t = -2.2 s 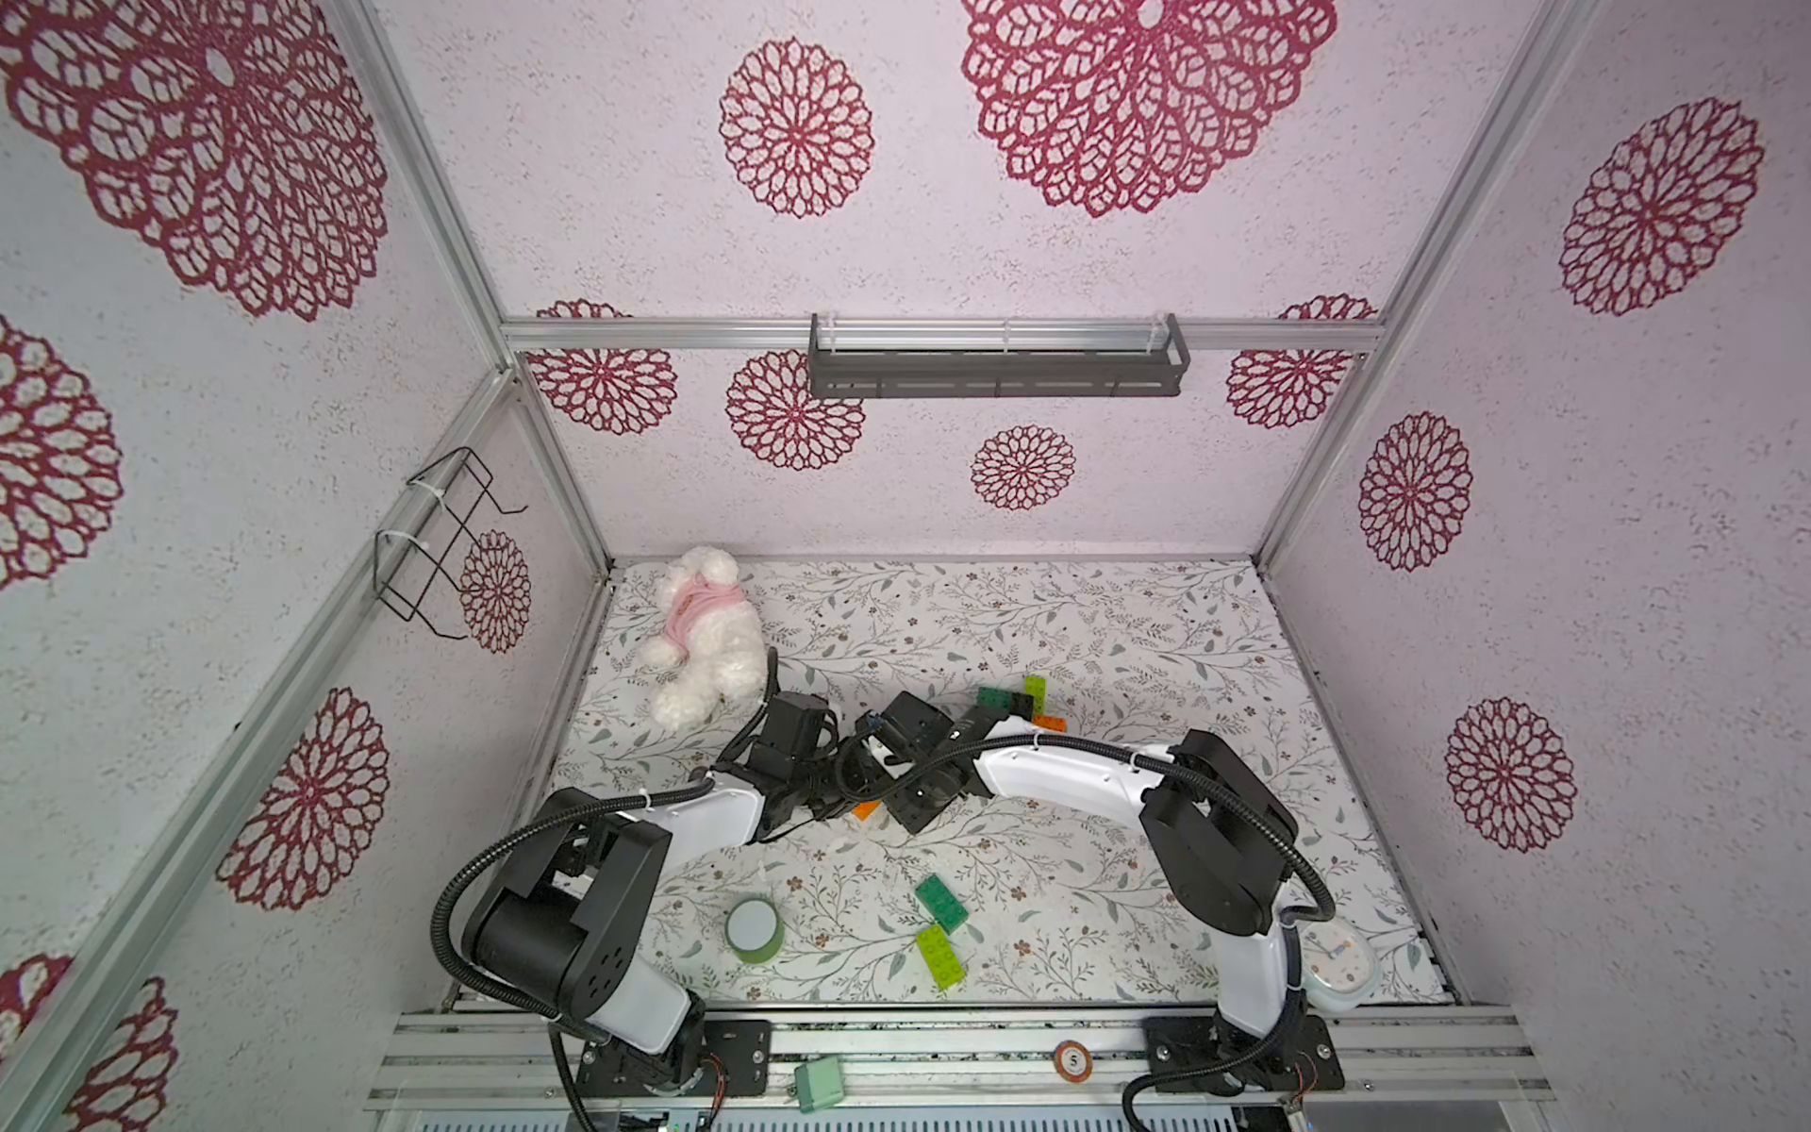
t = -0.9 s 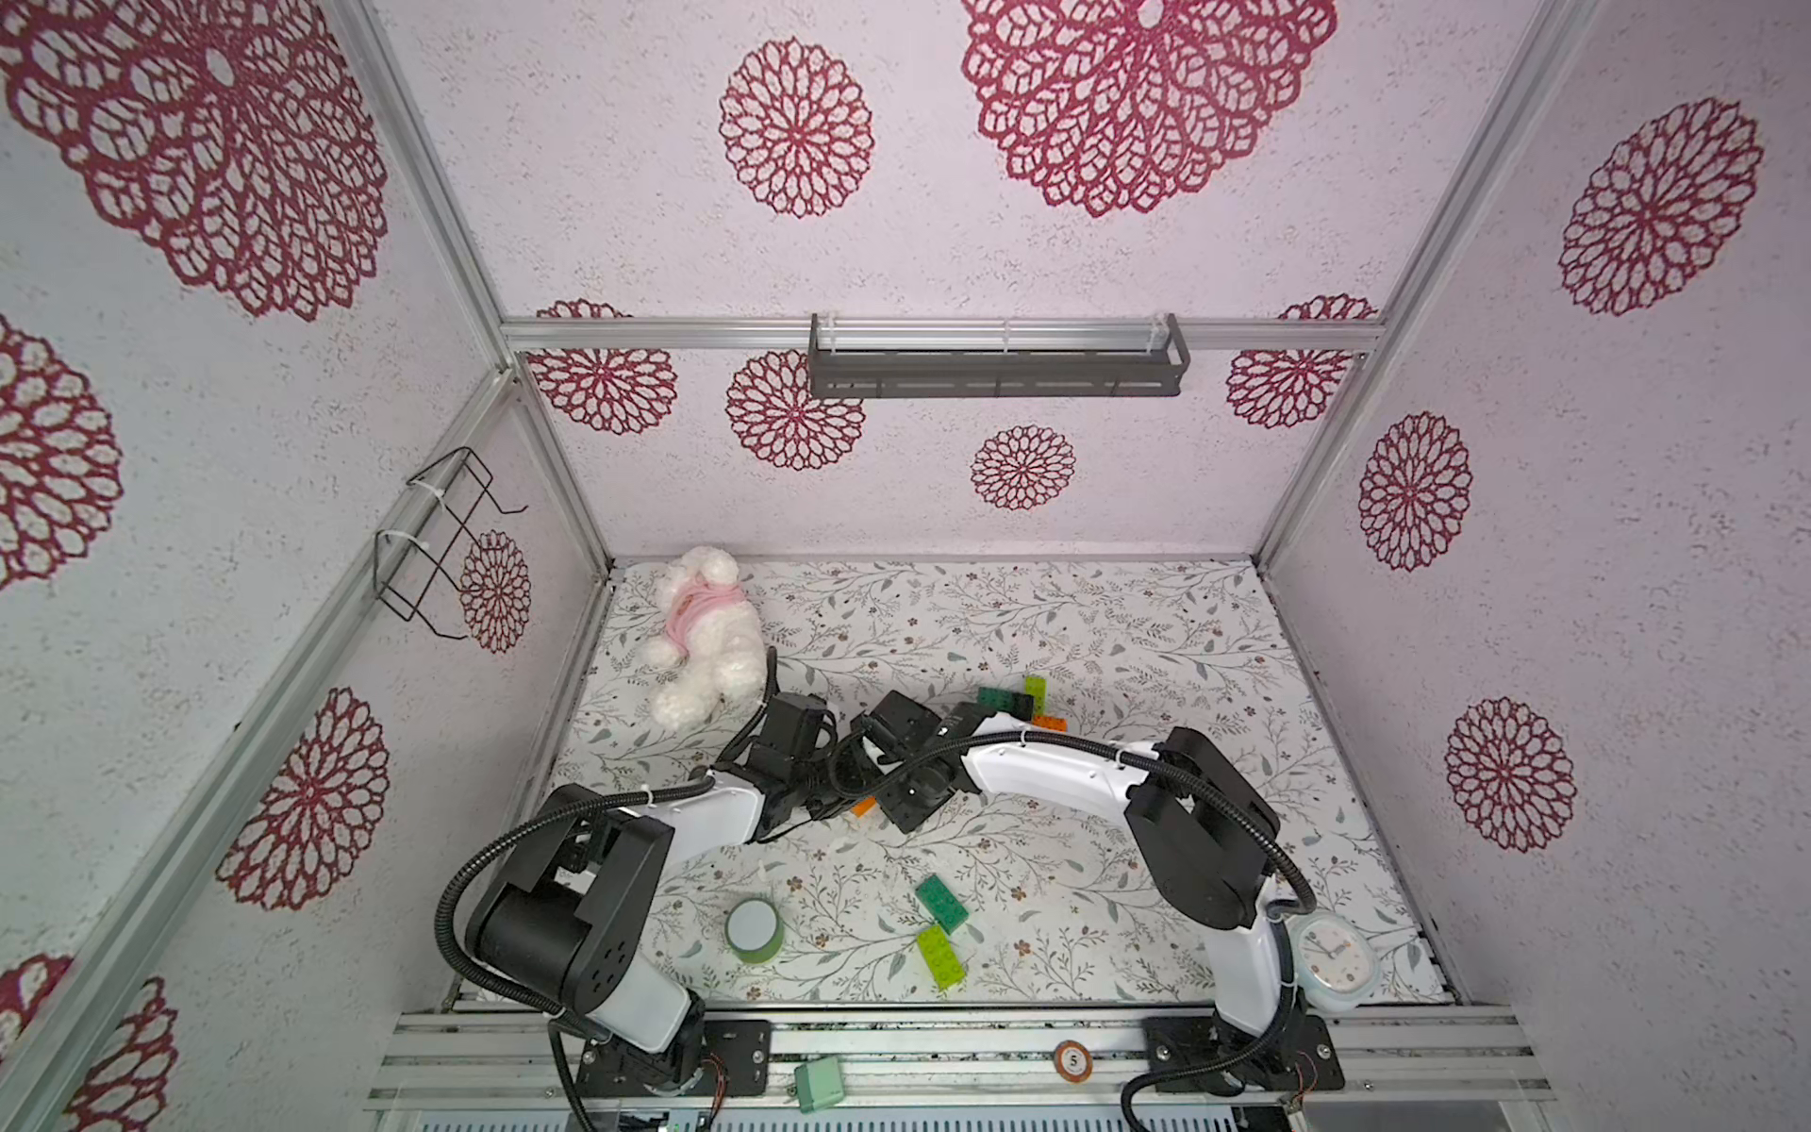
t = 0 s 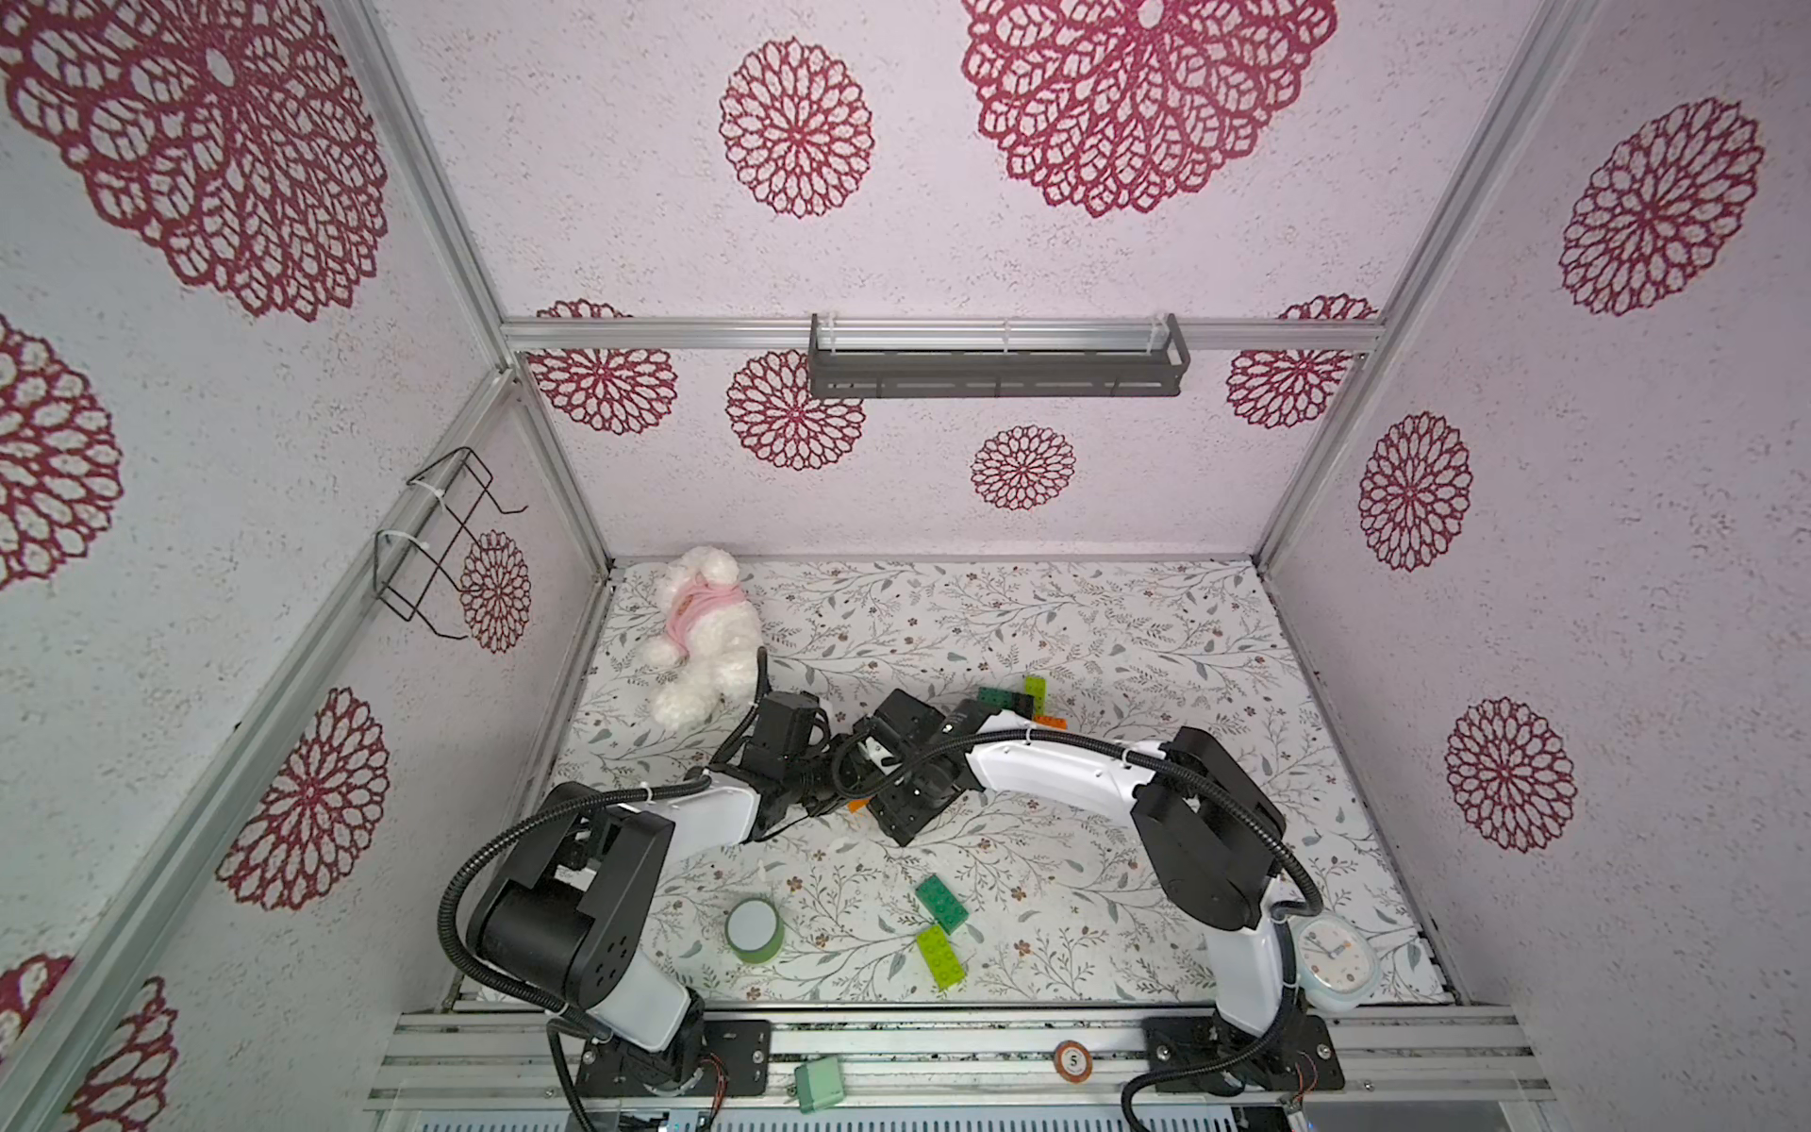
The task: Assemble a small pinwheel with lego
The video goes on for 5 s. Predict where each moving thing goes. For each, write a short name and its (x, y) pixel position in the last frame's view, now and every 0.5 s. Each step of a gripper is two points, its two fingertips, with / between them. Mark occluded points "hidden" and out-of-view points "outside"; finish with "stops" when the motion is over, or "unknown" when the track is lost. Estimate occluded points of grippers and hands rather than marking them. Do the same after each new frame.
lime green lego brick: (940, 957) (940, 957) (940, 957) (940, 957) (940, 957) (940, 957) (940, 958) (934, 959) (939, 909) hidden hidden
robot's left gripper: (878, 773)/(882, 770) (862, 736)/(867, 731) (823, 775)/(828, 771) (854, 791)/(859, 787) (854, 813)/(866, 806) (896, 883)/(953, 890) (914, 937)/(966, 949) (919, 946)/(945, 947) (910, 881)/(935, 883) (919, 843)/(965, 861) (929, 873)/(979, 890)
robot's right gripper: (886, 828)/(926, 793) (905, 815)/(953, 781) (933, 818)/(991, 786) (942, 823)/(1001, 793) (956, 831)/(1015, 802) (979, 822)/(1040, 801) (991, 814)/(1052, 798) (1002, 819)/(1063, 805) (1017, 805)/(1078, 795) (1022, 782)/(1083, 776) (1013, 771)/(1073, 766)

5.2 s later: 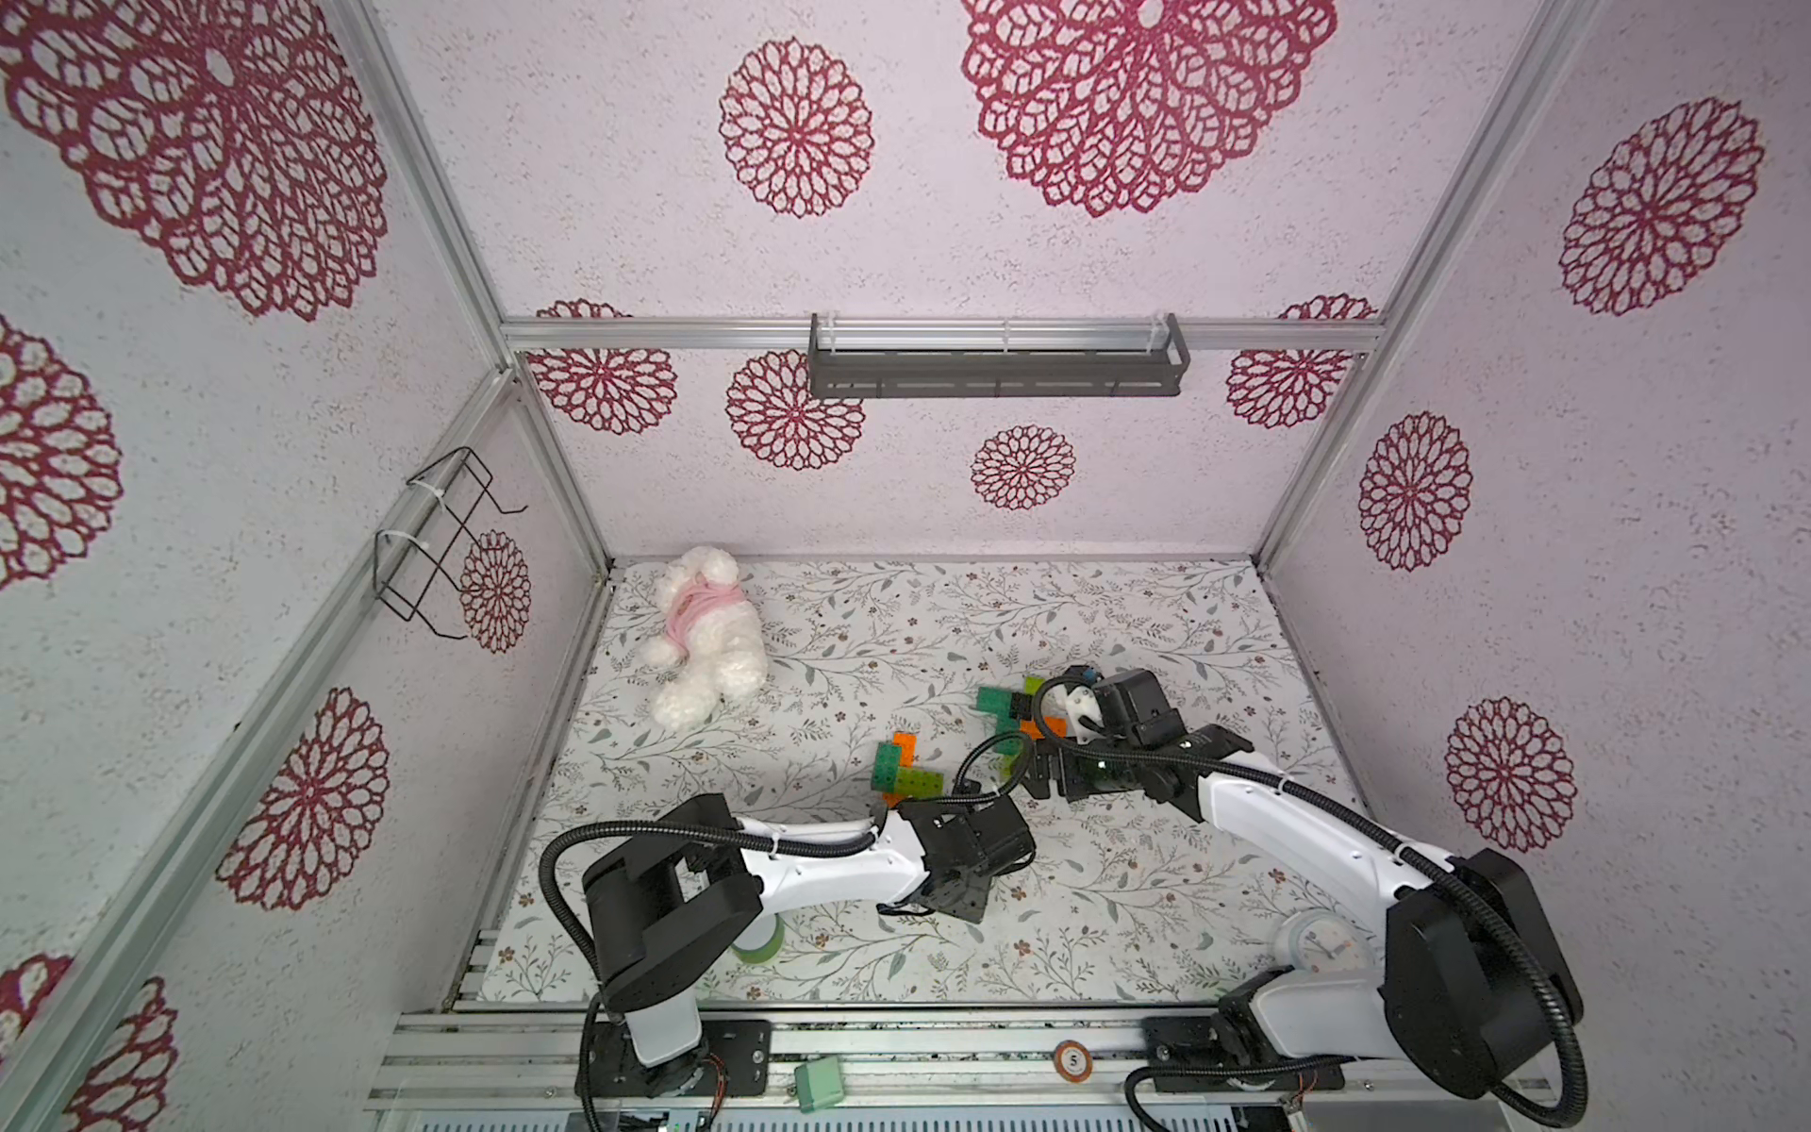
robot's left gripper: (928, 882)/(971, 894) (933, 887)/(960, 894) (876, 871)/(902, 872) (826, 844)/(851, 840) (859, 836)/(883, 835) (901, 842)/(926, 845) (894, 826)/(917, 835) (901, 809)/(922, 821) (897, 807)/(918, 819) (898, 810)/(923, 825) (922, 869)/(943, 886)
robot's right gripper: (1013, 771)/(1073, 766) (1013, 771)/(1073, 766) (1012, 769)/(1072, 764) (1004, 774)/(1063, 768) (1005, 773)/(1064, 767) (1005, 772)/(1064, 766) (995, 760)/(1011, 759) (957, 762)/(959, 761) (943, 769)/(945, 770) (958, 746)/(959, 746) (987, 755)/(989, 755)

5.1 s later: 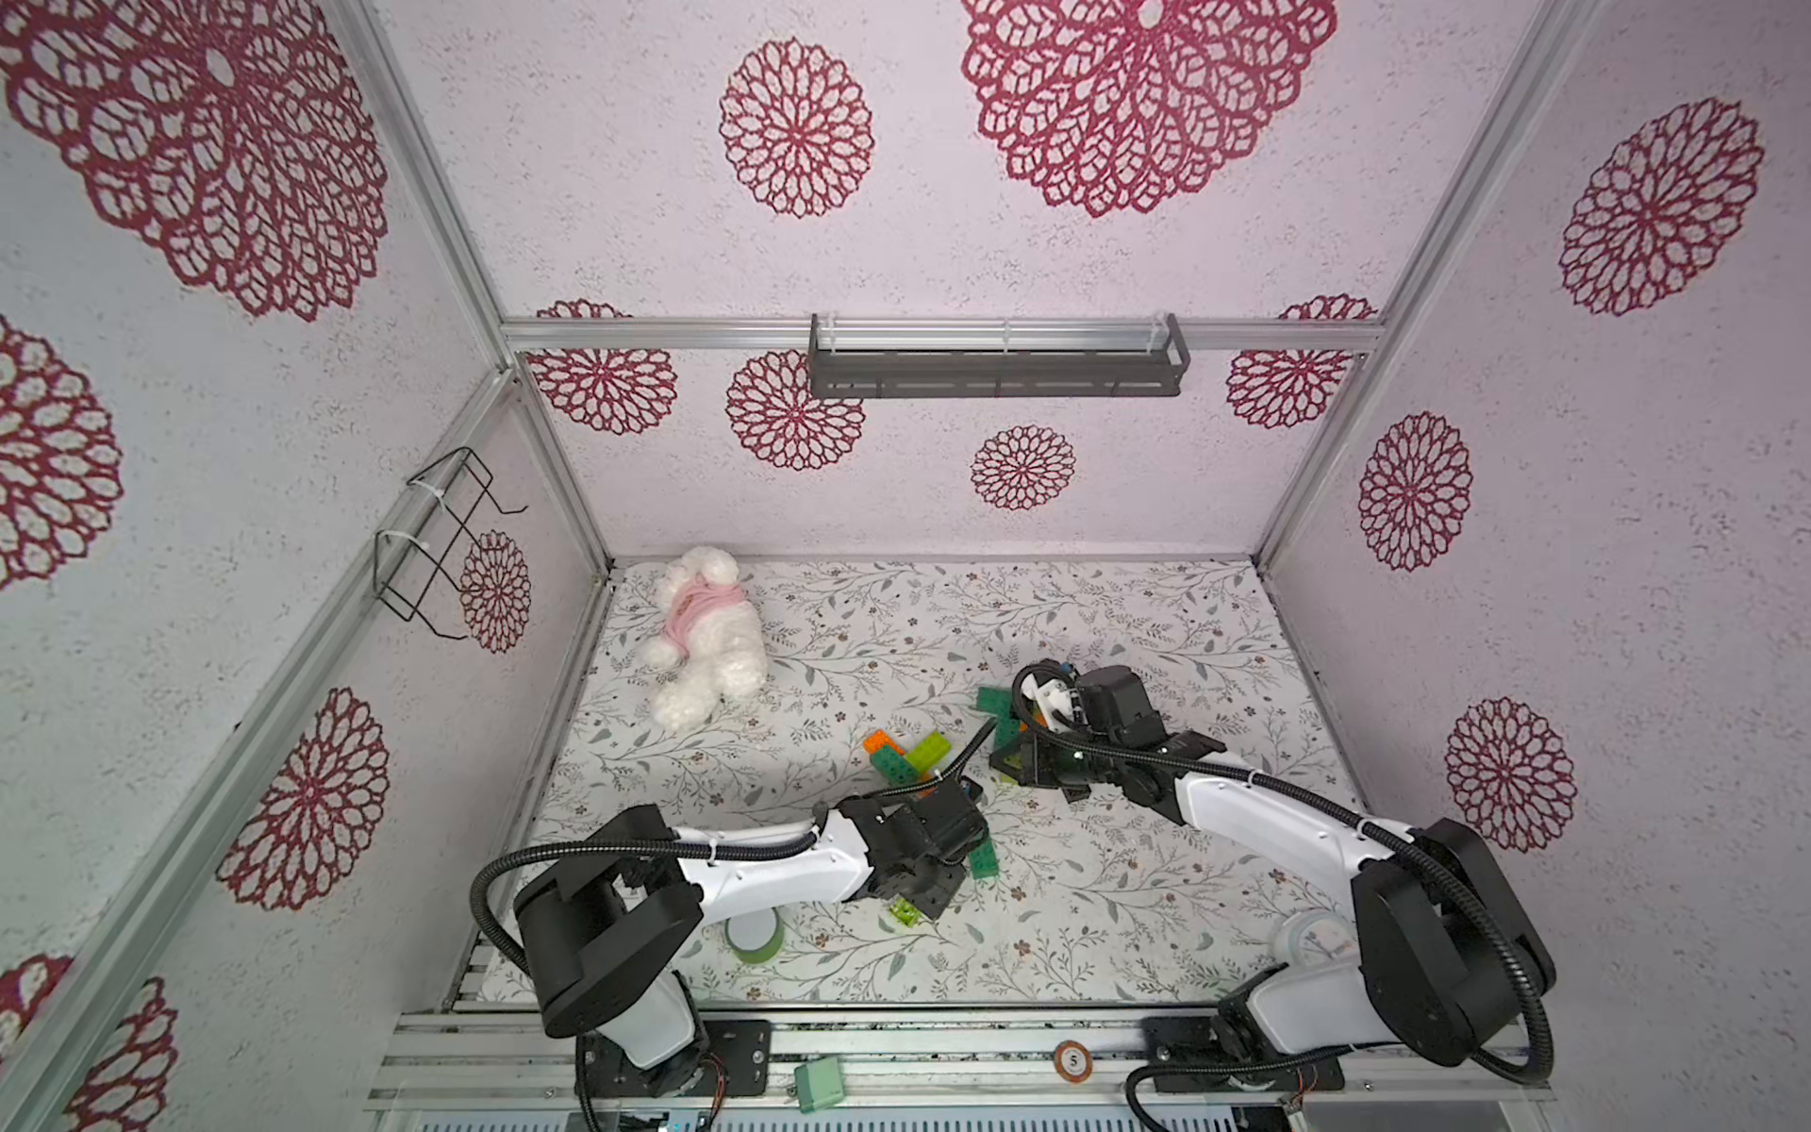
lime green lego brick: (911, 906) (930, 861) (946, 811) (959, 782) (965, 783) (971, 784) (965, 790) (965, 792) (963, 794) (967, 800) (940, 787)
robot's left gripper: (924, 867)/(946, 884) (932, 811)/(956, 823) (937, 737)/(962, 739) (955, 737)/(980, 736) (921, 732)/(968, 724) (910, 743)/(964, 749) (925, 791)/(971, 802) (955, 798)/(983, 801) (953, 808)/(978, 811) (958, 812)/(979, 813) (921, 795)/(942, 799)
robot's right gripper: (990, 760)/(992, 760) (996, 760)/(998, 760) (987, 807)/(1008, 804) (948, 786)/(961, 781) (960, 781)/(971, 773) (968, 804)/(975, 788) (963, 812)/(967, 793) (963, 816)/(967, 797) (964, 815)/(968, 796) (967, 825)/(974, 795) (971, 814)/(1012, 742)

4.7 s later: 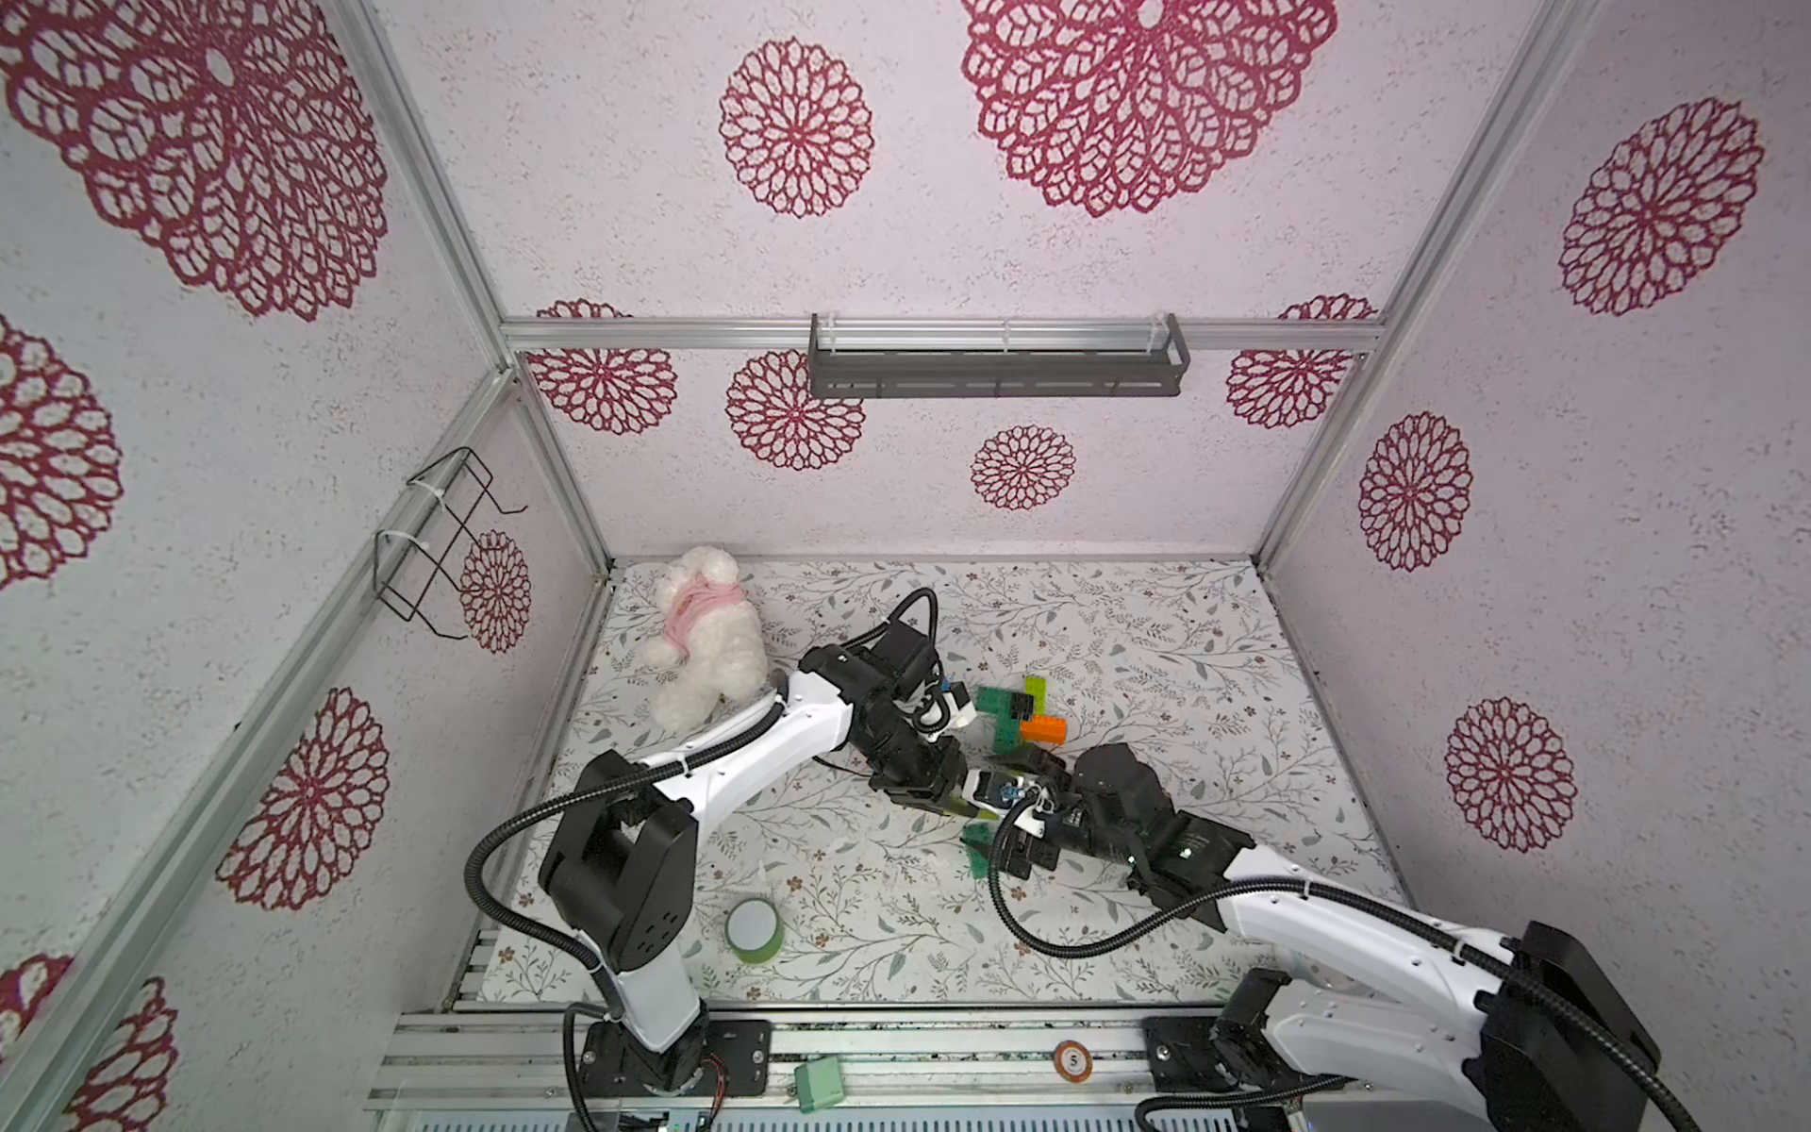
lime green lego brick: (971, 804) (921, 800) (918, 794) (921, 785) (916, 789) (911, 792) (913, 796) stops
robot's left gripper: (956, 813)/(977, 814) (890, 813)/(911, 823) (892, 794)/(911, 810) (902, 795)/(920, 812) (895, 799)/(914, 814) (892, 802)/(911, 816) (894, 809)/(913, 824) stops
robot's right gripper: (962, 840)/(984, 765) (994, 762)/(1055, 718) (973, 754)/(1010, 753) (957, 760)/(959, 760) (938, 758)/(940, 758) (922, 763)/(923, 763) (925, 777)/(927, 777) stops

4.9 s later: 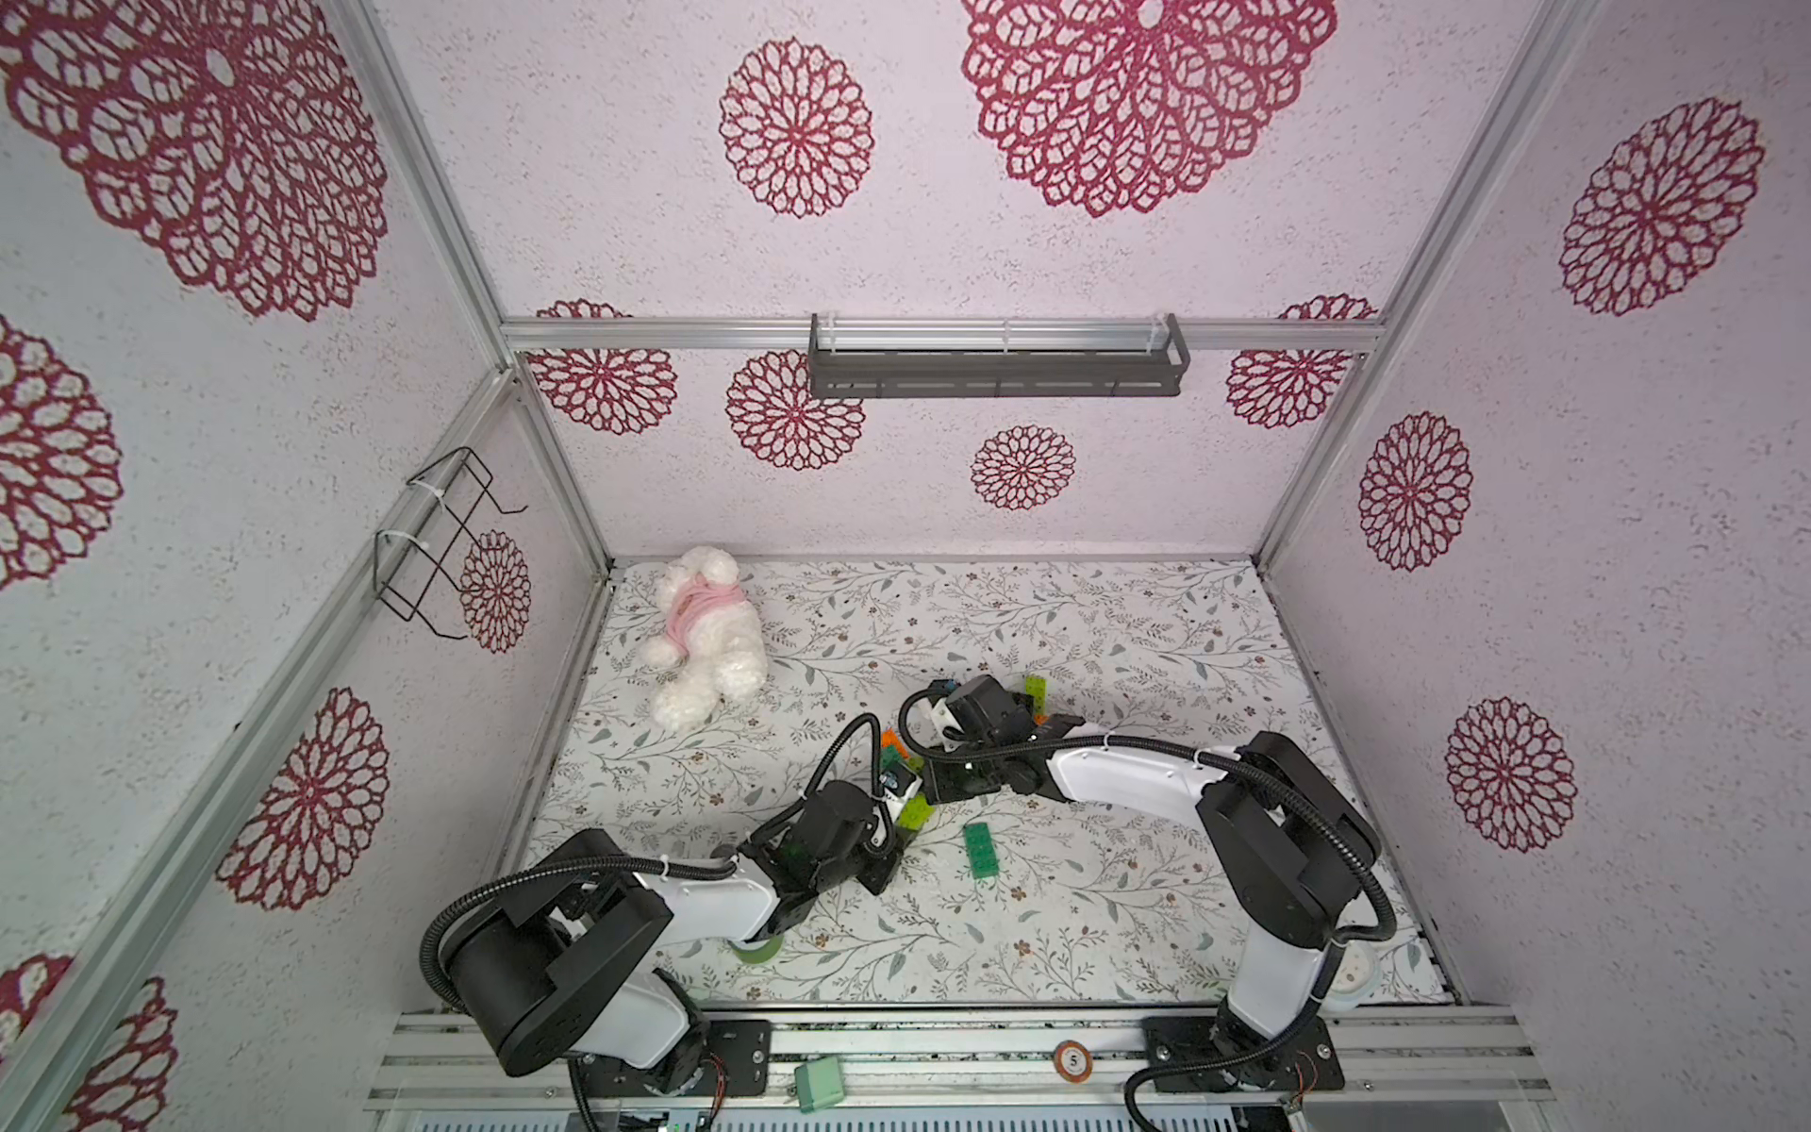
robot's left gripper: (896, 820)/(914, 837) (877, 813)/(896, 828) (866, 818)/(887, 831) (877, 827)/(897, 840) (892, 816)/(911, 831) (890, 805)/(908, 820) (890, 801)/(908, 815) (890, 798)/(909, 813) (893, 797)/(911, 812) (893, 797)/(911, 812) (867, 788)/(922, 828)

